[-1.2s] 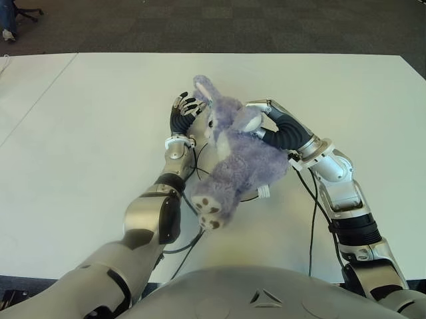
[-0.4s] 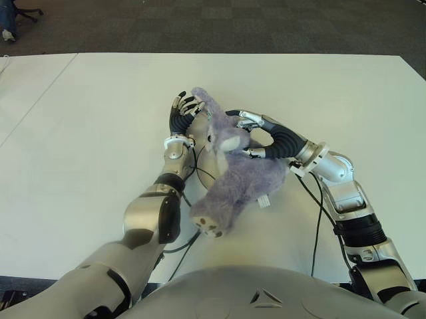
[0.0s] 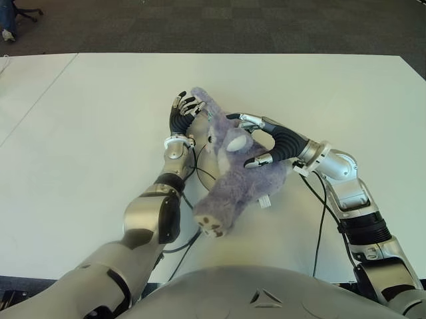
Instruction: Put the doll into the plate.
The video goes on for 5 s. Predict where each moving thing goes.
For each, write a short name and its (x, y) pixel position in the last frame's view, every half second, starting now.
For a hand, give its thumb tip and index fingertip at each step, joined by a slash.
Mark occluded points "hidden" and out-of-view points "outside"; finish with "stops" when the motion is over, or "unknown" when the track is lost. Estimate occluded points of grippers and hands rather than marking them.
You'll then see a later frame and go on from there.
right robot hand: (244, 165)/(226, 116) (248, 165)/(228, 118) (249, 162)/(228, 118) (264, 118)/(234, 71) (280, 88)/(242, 54) (286, 45)/(252, 25) (289, 47)/(270, 26) (291, 49)/(289, 26) (272, 76)/(283, 61) (271, 79)/(282, 66) (270, 87)/(282, 77)

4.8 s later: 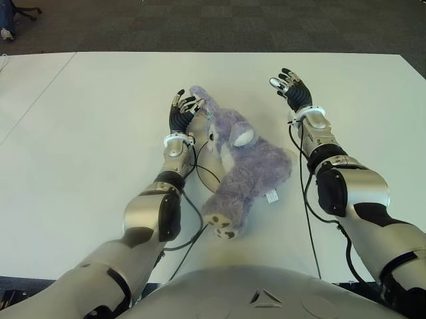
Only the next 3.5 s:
right robot hand: (270, 80)/(282, 69) (270, 96)/(282, 88) (275, 102)/(284, 92) (277, 103)/(282, 94) (271, 105)/(282, 95) (267, 107)/(281, 96) stops

